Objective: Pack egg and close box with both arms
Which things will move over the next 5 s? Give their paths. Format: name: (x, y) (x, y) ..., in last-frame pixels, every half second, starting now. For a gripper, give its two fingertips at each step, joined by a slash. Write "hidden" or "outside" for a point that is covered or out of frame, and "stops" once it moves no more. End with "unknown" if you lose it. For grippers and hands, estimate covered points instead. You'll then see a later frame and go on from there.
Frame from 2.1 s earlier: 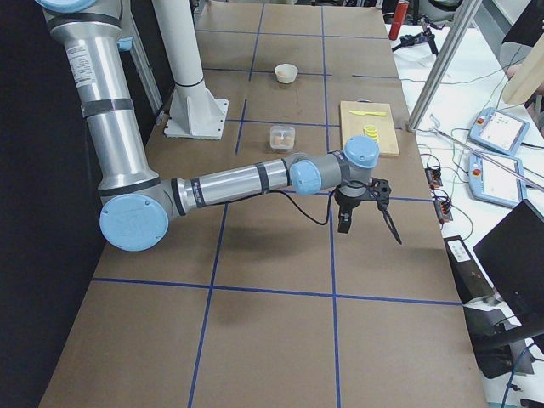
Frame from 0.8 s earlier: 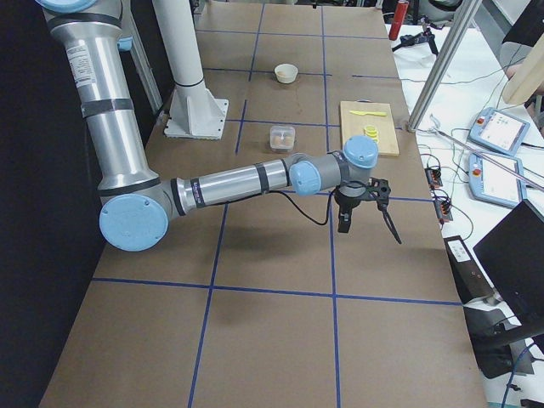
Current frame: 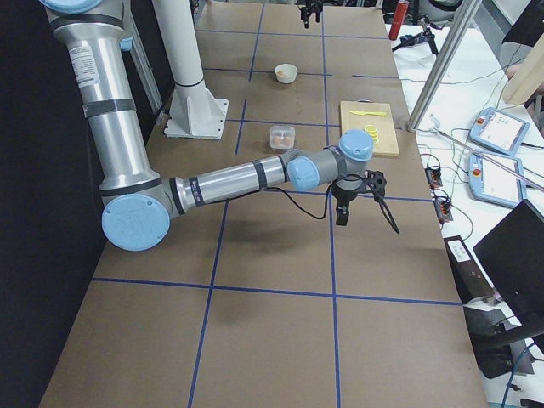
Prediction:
robot's left gripper: (314, 18)/(304, 24) (306, 40)/(294, 44) (297, 57)/(286, 60) (294, 62)/(284, 64) (292, 64)/(282, 66) (289, 67)/(280, 68) (287, 69)/(278, 70) stops

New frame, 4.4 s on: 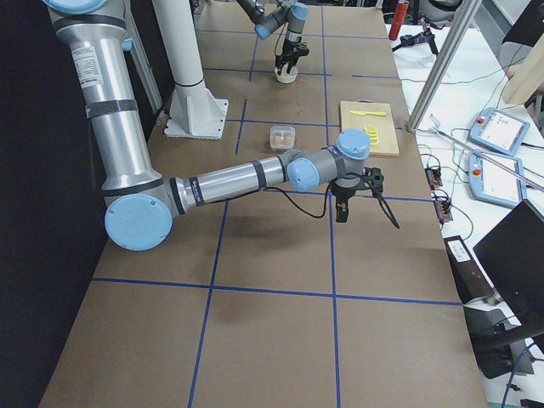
brown egg: (286, 73) (285, 71) (285, 69) (287, 68) (298, 68) (305, 72) (300, 84) (295, 97) (295, 109) (290, 118) (285, 123)
robot's left gripper: (286, 70)/(277, 72) (285, 71)/(277, 72) (284, 70)/(278, 71) (287, 63)/(281, 64) (300, 61)/(293, 62) (307, 68)/(299, 71) (302, 86)/(293, 88) (297, 95)/(289, 98) (299, 107)/(291, 111) (291, 116)/(283, 120) (288, 121)/(280, 125)

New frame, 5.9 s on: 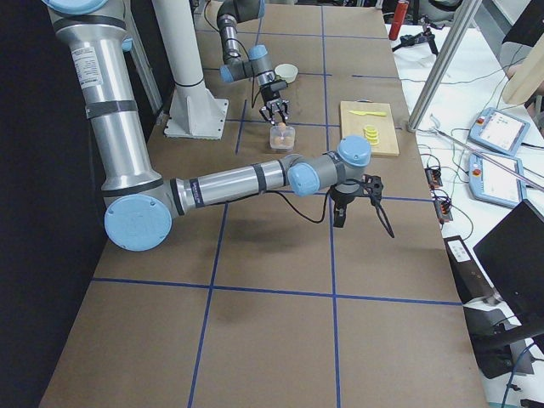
robot's left gripper: (285, 124)/(277, 128) (287, 121)/(271, 128) (290, 116)/(273, 123) (311, 85)/(295, 95) (333, 55)/(321, 66) (333, 32)/(326, 42) (329, 14)/(326, 23) (326, 10)/(324, 18) (323, 9)/(321, 17) (321, 7)/(320, 15) (320, 3)/(317, 10)
robot's right gripper: (337, 201)/(336, 224) (337, 201)/(336, 224) (337, 198)/(336, 221) (332, 184)/(332, 206) (323, 165)/(322, 186) (311, 150)/(308, 169) (297, 152)/(296, 162) (282, 154)/(282, 154) (279, 134)/(279, 134) (281, 125)/(281, 125) (301, 136)/(301, 136)

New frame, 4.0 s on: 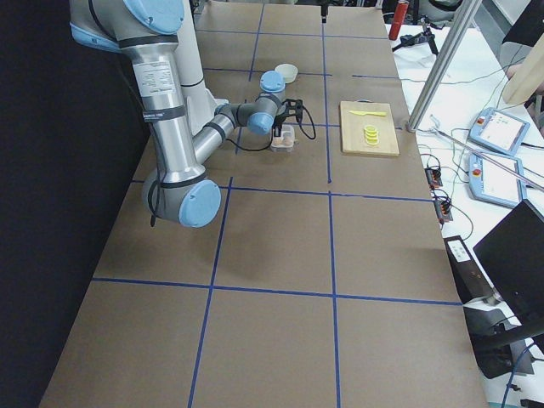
robot's left gripper: (323, 9)/(321, 17) (321, 7)/(320, 15) (320, 2)/(317, 10) outside/(313, 1) outside outside stops
robot's right gripper: (279, 134)/(279, 134) (282, 125)/(282, 125) (302, 136)/(302, 136) (315, 157)/(315, 171) (323, 190)/(326, 212) (325, 231)/(330, 258) (325, 239)/(329, 267) stops

